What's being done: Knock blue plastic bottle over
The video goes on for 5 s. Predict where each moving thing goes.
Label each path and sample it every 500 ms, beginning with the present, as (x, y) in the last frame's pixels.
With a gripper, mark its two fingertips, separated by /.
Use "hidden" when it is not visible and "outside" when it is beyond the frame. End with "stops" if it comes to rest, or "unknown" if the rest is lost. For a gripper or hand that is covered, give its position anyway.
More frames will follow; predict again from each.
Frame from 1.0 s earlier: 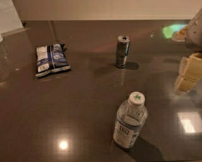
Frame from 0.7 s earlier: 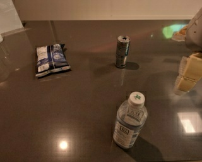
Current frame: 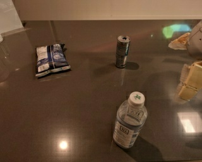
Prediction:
clear plastic bottle with blue label: (130, 122) (130, 122) (130, 122) (130, 122) (130, 122) (130, 122) (129, 120) (123, 113) (109, 98) (109, 95) (123, 92)
robot gripper: (169, 46)/(177, 101) (160, 55)/(174, 115) (150, 65)/(169, 134) (135, 72)/(152, 146) (126, 76)/(143, 155) (122, 83)/(136, 155) (119, 93)/(127, 141) (114, 96)/(117, 128) (102, 83)/(102, 113) (101, 83)/(102, 109) (121, 82)/(120, 103)

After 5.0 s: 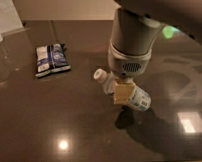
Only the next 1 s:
clear plastic bottle with blue label: (123, 92) (128, 89) (133, 87)
robot gripper: (121, 82)/(120, 103) (125, 80)/(124, 100) (129, 78)/(128, 97)

